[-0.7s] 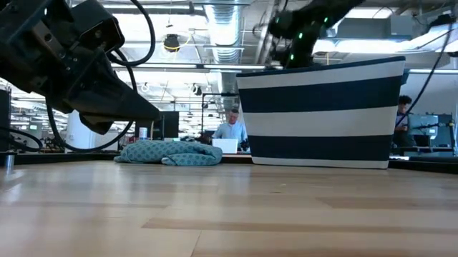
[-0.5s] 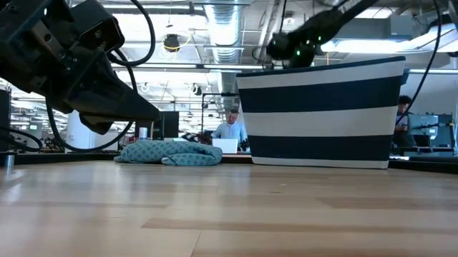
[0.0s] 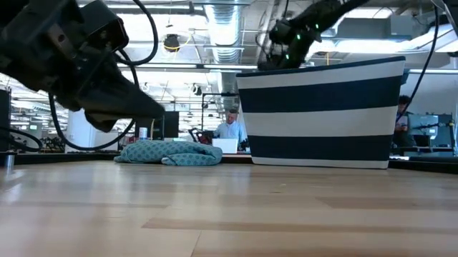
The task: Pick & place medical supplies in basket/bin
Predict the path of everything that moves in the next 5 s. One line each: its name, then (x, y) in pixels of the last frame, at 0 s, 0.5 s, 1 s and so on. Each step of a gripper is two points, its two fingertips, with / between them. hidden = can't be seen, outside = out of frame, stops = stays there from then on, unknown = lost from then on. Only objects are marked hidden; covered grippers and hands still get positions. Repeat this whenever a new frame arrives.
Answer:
robot's left gripper: (162, 109)/(162, 109) (171, 95)/(171, 95) (148, 20)/(148, 20) (108, 25)/(108, 25) (98, 3)/(98, 3) (93, 8)/(93, 8) (118, 33)/(118, 33) (125, 41)/(125, 41) (127, 71)/(127, 71) (125, 61)/(125, 61) (117, 60)/(117, 60)
robot's right gripper: (267, 101)/(276, 102) (272, 85)/(280, 86) outside/(305, 4) outside/(355, 7) (382, 19)/(370, 28) (382, 43)/(370, 51) stops

